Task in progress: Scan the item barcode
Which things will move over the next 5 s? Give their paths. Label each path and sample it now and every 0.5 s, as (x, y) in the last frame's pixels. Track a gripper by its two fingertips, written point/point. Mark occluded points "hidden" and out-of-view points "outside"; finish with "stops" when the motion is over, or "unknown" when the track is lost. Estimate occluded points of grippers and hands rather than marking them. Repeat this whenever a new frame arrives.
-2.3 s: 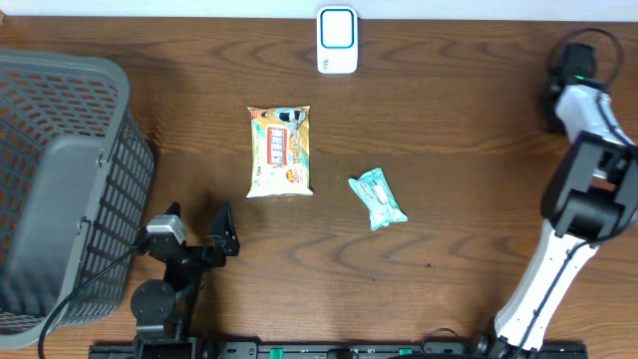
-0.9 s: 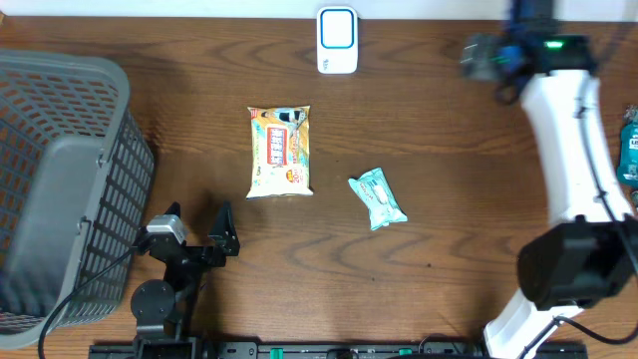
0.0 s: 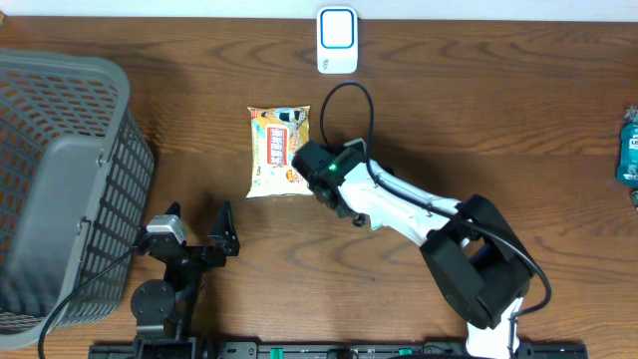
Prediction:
small teal packet: (377, 198) (378, 197) (379, 211) (354, 231) (347, 238) (340, 211) (334, 138) hidden hidden hidden (567, 110)
robot's right gripper: (357, 199)/(393, 188) (374, 198)/(386, 194) (367, 214)/(367, 214) (344, 232)/(344, 232) (338, 234)/(338, 234) (331, 216)/(331, 216) (329, 113)/(329, 113) (333, 39)/(333, 39) (338, 14)/(338, 14) (414, 55)/(414, 55) (581, 99)/(581, 99)

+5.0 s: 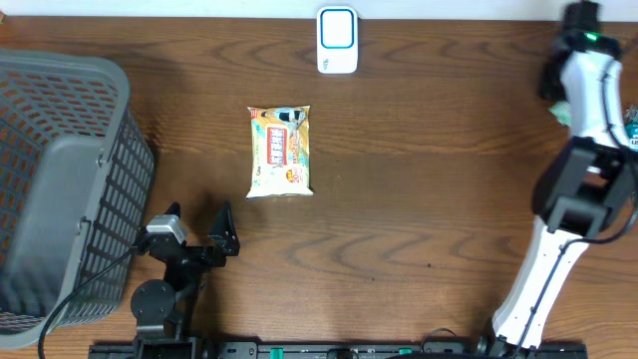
small teal packet: (567, 110) (579, 130) stops
yellow snack bag: (280, 152) (280, 152) (280, 152) (280, 152) (280, 152) (302, 156) (310, 181) (302, 161) (332, 175) (373, 199) (405, 213)
robot's right gripper: (581, 99)/(581, 99) (579, 101)/(628, 119) (484, 45)/(528, 74) (269, 113)/(317, 107) (246, 159)/(288, 148) (295, 166)/(301, 165) (321, 198)/(322, 197) (301, 167)/(301, 167) (303, 147)/(303, 147) (393, 205)/(394, 205) (397, 215)/(397, 215)

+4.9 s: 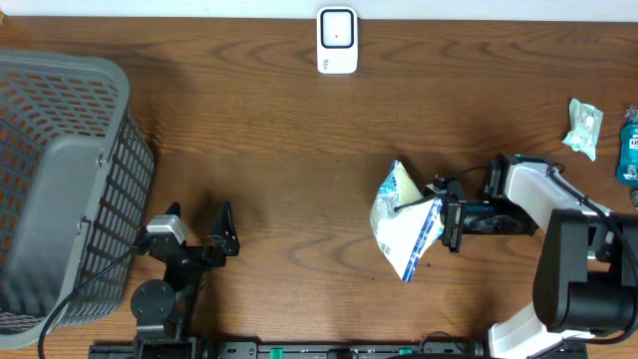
small teal packet: (583, 128) (583, 128) (583, 128) (583, 128) (583, 128) (583, 128) (583, 128) hidden (612, 153) stops
yellow snack bag: (405, 219) (407, 186) (409, 149) (390, 85) (368, 33) (362, 29) (415, 63) (516, 102) (575, 130) (584, 135) (584, 135)
robot's right gripper: (397, 215)/(397, 216) (398, 214)/(398, 215) (403, 155)/(403, 155) (382, 95)/(382, 95) (366, 20)/(366, 20) (351, 6)/(351, 6) (419, 59)/(420, 59) (521, 111)/(522, 111) (577, 129)/(613, 144) outside outside

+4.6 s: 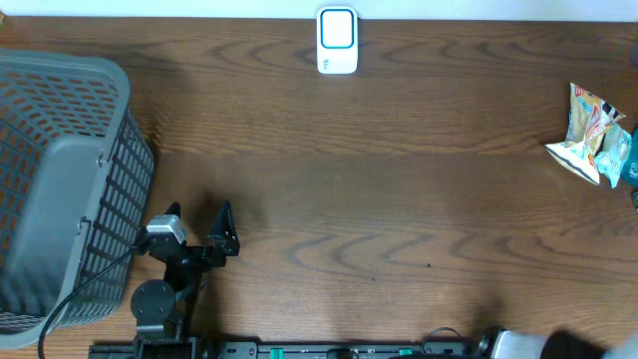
robot's right gripper: outside outside outside outside (533, 198)/(600, 210) (499, 190)/(552, 201) (490, 198)/(540, 211) stops

